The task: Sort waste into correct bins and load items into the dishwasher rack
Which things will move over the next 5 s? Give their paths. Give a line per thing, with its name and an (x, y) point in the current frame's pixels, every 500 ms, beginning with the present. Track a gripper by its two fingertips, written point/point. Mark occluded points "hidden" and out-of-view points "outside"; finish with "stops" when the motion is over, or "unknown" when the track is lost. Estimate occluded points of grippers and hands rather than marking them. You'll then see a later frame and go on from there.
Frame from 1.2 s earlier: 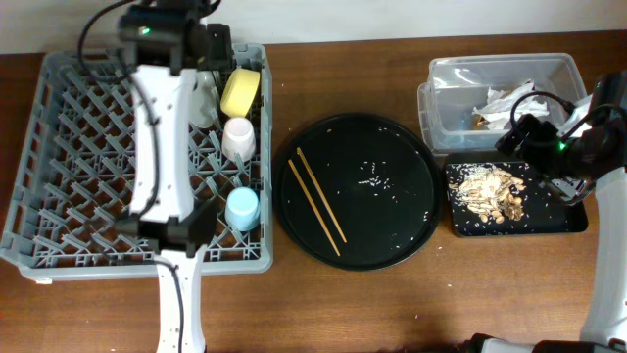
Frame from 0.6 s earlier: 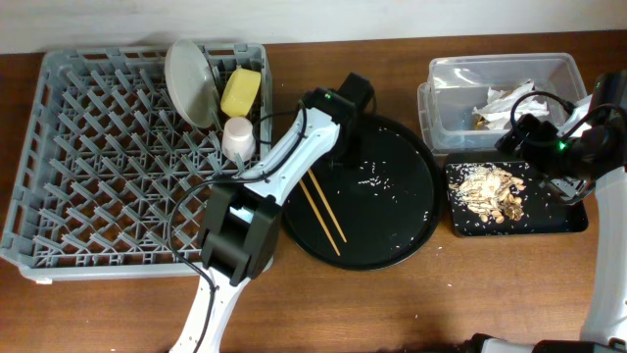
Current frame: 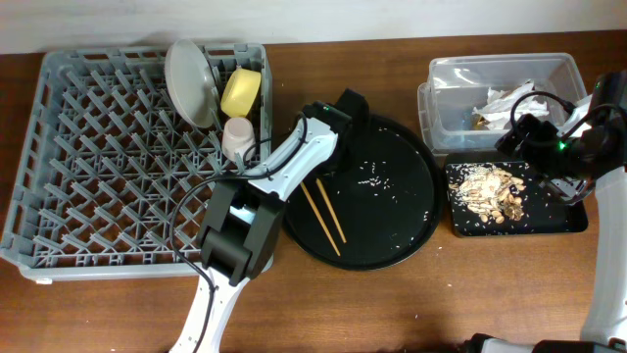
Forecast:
wooden chopstick: (322, 195) (325, 172) (247, 163) (197, 171) (197, 179) (197, 182) hidden hidden (197, 182) stops
wooden chopstick: (315, 208) (313, 204) (313, 203) (313, 203) (313, 203) (313, 203) (283, 169) (233, 148) (198, 191) (197, 202) (196, 202)
robot's left gripper: (313, 173)/(333, 168) (333, 158)/(333, 158) (216, 114)/(216, 114) (183, 130)/(220, 135) (301, 136)/(347, 138) (302, 178)/(334, 166) (325, 174)/(325, 174) (235, 99)/(235, 99) (187, 149)/(205, 151) (164, 96)/(213, 96) (157, 92)/(213, 92)

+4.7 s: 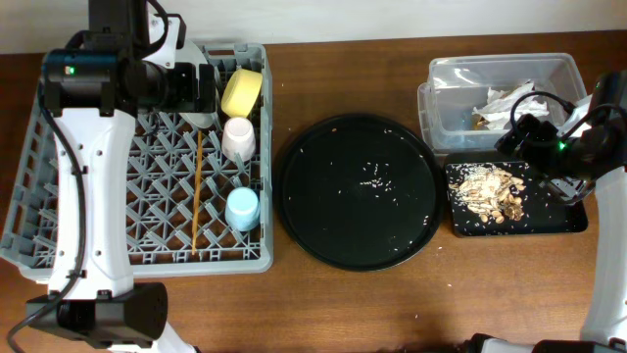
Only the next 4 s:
robot's left gripper: (157, 92)/(213, 92) (157, 92)/(213, 92) (157, 92)/(214, 92) (157, 92)/(214, 92) (157, 92)/(213, 92) (118, 84)/(184, 84) (138, 175)/(198, 176) (146, 226)/(201, 221) (146, 228)/(201, 223)
robot's right gripper: (497, 145)/(537, 178) (498, 120)/(551, 145) (469, 204)/(515, 216) (445, 213)/(494, 214) stops

